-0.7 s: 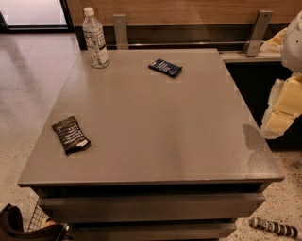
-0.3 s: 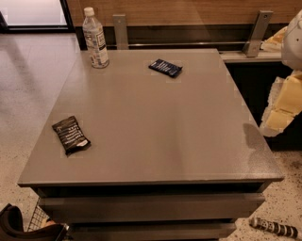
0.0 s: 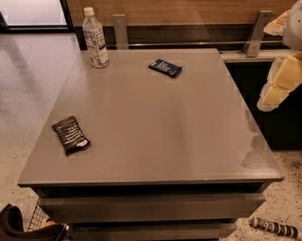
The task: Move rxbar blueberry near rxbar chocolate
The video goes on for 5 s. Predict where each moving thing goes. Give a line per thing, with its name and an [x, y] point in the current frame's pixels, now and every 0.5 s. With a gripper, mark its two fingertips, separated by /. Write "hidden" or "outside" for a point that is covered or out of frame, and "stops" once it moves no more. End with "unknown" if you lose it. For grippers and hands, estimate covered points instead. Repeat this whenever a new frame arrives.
robot gripper: [263, 108]/[265, 30] [245, 81]/[263, 17] [219, 68]/[248, 16] [199, 63]/[232, 20] [193, 61]/[226, 21] [183, 62]/[215, 30] [174, 65]/[204, 38] [166, 69]/[195, 45] [160, 76]/[188, 52] [156, 76]/[176, 58] [157, 72]/[171, 59]

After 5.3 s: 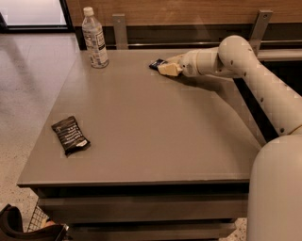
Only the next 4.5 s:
blue rxbar blueberry bar: [165, 67] [166, 65] [168, 62] [168, 58] [161, 62] [153, 77] [135, 95] [121, 109] [110, 121] [109, 121]
robot gripper: [159, 68]/[167, 60] [160, 66]/[168, 58] [161, 63]/[169, 56] [162, 59]/[170, 51] [156, 64]/[165, 53] [149, 80]/[157, 67] [132, 99]/[139, 83] [117, 113]/[124, 97] [106, 125]/[114, 109] [105, 126]/[113, 110]

